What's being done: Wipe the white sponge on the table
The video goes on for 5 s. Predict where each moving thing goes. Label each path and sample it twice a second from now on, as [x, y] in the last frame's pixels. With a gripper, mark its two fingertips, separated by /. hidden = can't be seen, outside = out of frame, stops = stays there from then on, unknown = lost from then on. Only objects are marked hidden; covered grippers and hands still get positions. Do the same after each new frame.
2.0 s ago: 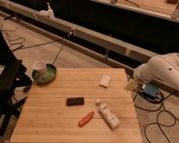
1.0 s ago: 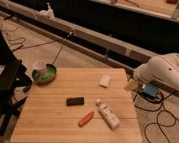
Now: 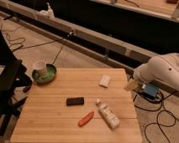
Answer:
robot's right gripper: [126, 89]/[135, 72] [127, 87]/[137, 70] [118, 87]/[125, 72] [106, 87]/[113, 74] [102, 88]/[109, 75] [102, 87]/[110, 75] [99, 88]/[107, 78] [97, 89]/[105, 80] [98, 88]/[103, 82] [101, 86]/[101, 85] [102, 88]/[102, 87]

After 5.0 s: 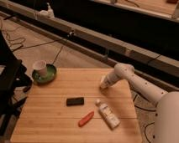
white sponge: [104, 82] [106, 81] [107, 81] [103, 83] [98, 87] [112, 87] [108, 81] [101, 82] [106, 88] [111, 85] [100, 80]
robot's right gripper: [102, 88]/[102, 87] [107, 88]/[107, 88] [106, 85]/[107, 84] [95, 84]/[95, 83] [97, 90]/[98, 90] [111, 90]/[111, 89] [104, 83]/[105, 83] [95, 86]/[95, 85] [105, 92]/[106, 91] [112, 85]/[112, 85] [98, 83]/[98, 82]

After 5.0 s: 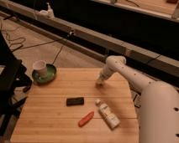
white sponge: [100, 80] [99, 84] [109, 85] [107, 83] [100, 83] [98, 88] [110, 87] [99, 81] [94, 84] [109, 89] [105, 83]
robot's right gripper: [98, 83]/[98, 82] [96, 90]/[97, 89] [110, 91]/[111, 91] [107, 84]/[108, 84] [93, 84]/[93, 84] [97, 91]/[98, 90] [109, 89]/[109, 88] [98, 83]/[98, 83] [90, 87]/[90, 86] [108, 91]/[108, 90] [102, 86]/[103, 85]

